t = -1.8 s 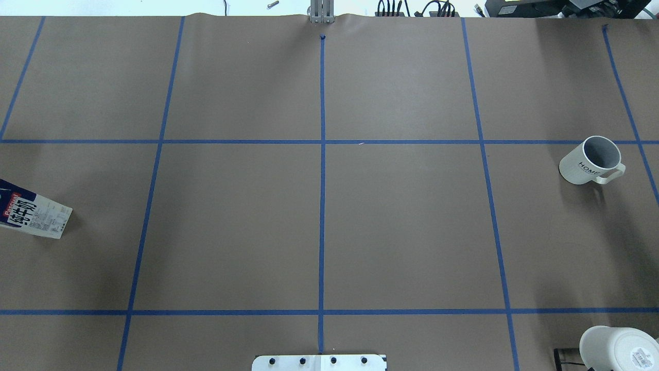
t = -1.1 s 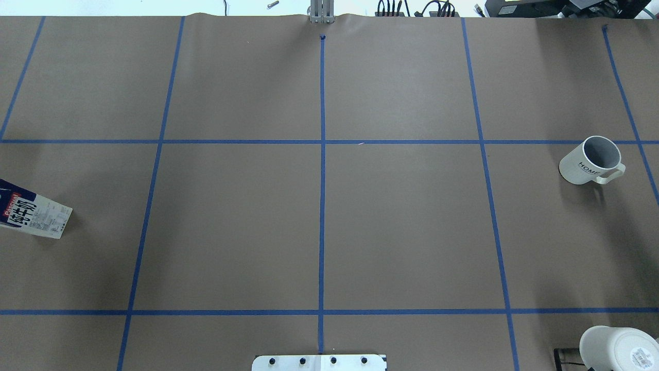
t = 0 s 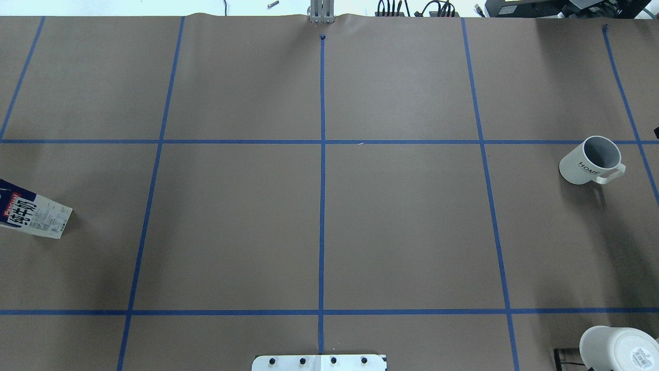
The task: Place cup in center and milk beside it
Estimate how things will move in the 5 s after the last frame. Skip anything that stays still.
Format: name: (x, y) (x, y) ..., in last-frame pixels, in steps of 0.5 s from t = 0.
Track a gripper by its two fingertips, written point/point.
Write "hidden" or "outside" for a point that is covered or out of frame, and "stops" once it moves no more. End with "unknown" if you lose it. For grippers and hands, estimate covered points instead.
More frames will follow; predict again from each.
white mug with HOME lettering: (591, 161) (591, 161) (591, 161) (591, 161) (581, 152) (525, 141) (426, 139) (360, 156) (333, 166) (322, 164) (320, 166)
robot's right gripper: outside (647, 138)/outside (614, 146)/(651, 143) (604, 151)/(630, 148) (605, 143)/(607, 143) (569, 133)/(570, 133) (446, 127)/(448, 128) (375, 151)/(377, 152) (353, 162)/(355, 163) (342, 161)/(343, 162) (339, 163)/(341, 164)

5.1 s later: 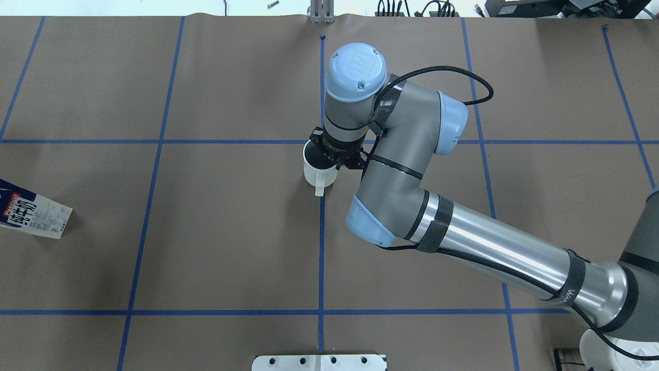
robot's right gripper: (339, 164)/(341, 165) (338, 164)/(342, 166) (323, 152)/(351, 168) (360, 133)/(398, 153) (426, 132)/(466, 147) (447, 132)/(489, 144) (453, 131)/(495, 143) stops

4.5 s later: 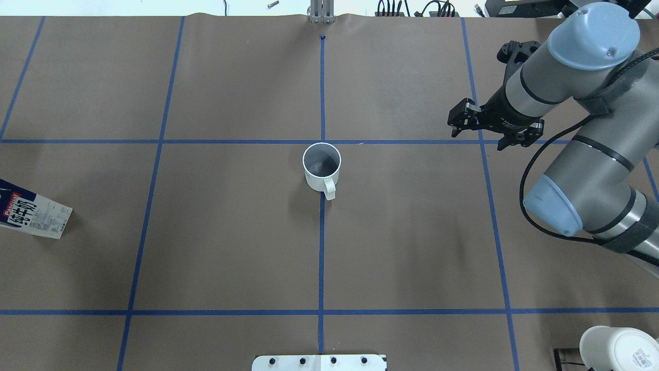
blue and white milk carton: (31, 210) (31, 211) (31, 211) (32, 210) (41, 196) (81, 153) (160, 116) (232, 93) (274, 98) (285, 109) (287, 115)
robot's left gripper: outside outside outside outside outside/(5, 173) (35, 152)/(56, 123) (132, 109)/(150, 80) (208, 87)/(222, 60) (256, 95)/(268, 70) (266, 109)/(278, 84) (267, 112)/(279, 88)
robot's right gripper: (456, 133)/(498, 145) (456, 133)/(498, 145) (457, 133)/(499, 145) (457, 133)/(499, 145) (467, 131)/(509, 143) (527, 127)/(571, 136) (615, 132)/outside (658, 145)/outside outside stops

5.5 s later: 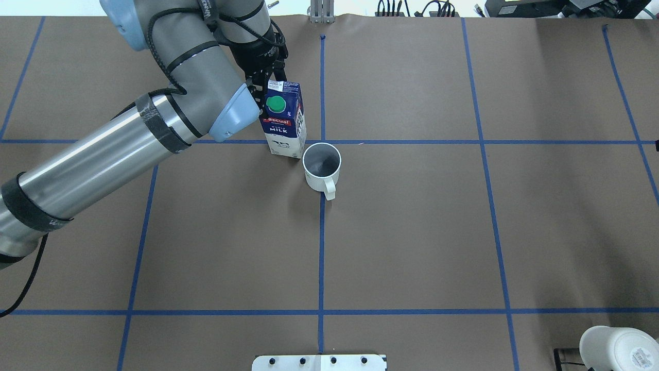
robot's left gripper: (264, 112)/(281, 79) (215, 85)/(236, 46) (123, 80)/(162, 53) (17, 81)/(64, 81) outside outside outside outside outside outside outside

